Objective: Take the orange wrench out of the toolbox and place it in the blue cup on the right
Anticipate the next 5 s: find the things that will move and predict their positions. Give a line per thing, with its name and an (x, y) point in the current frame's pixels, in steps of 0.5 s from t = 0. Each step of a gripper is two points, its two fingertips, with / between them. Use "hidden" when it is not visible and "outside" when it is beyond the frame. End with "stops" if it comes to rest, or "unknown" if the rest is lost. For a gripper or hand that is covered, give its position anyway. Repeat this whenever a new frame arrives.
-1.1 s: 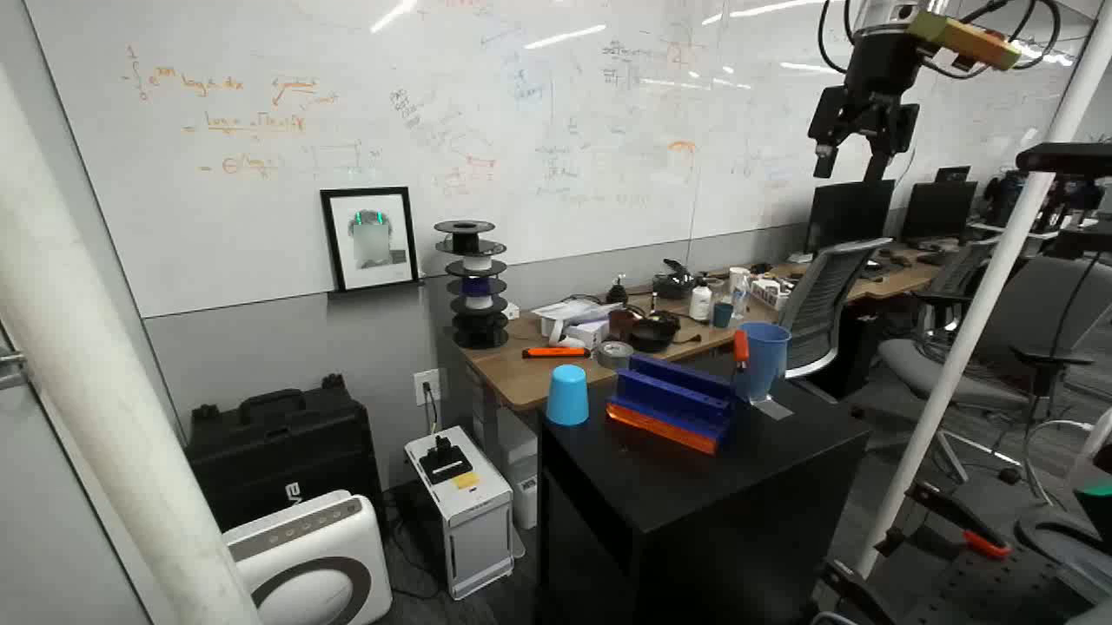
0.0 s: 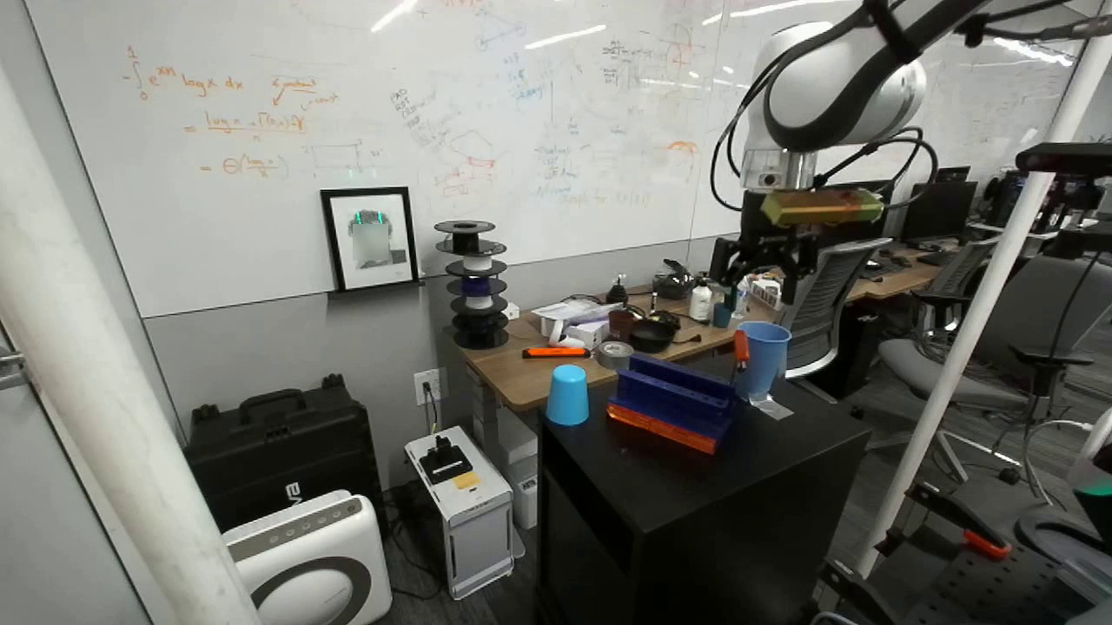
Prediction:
orange-handled wrench: (738, 358) (741, 359) (741, 358) (737, 358) (735, 358) (735, 358) (736, 358) (740, 359) (758, 331) (793, 265) (801, 246)
gripper: (785, 303)/(732, 308) (791, 336)/(736, 345) (759, 351)/(730, 353) (732, 344)/(731, 344) (746, 344)/(718, 344) (767, 342)/(713, 343) (758, 359)/(716, 360) (738, 358)/(726, 358) (756, 346)/(744, 347) (801, 265)/(789, 266) (806, 227)/(795, 227)

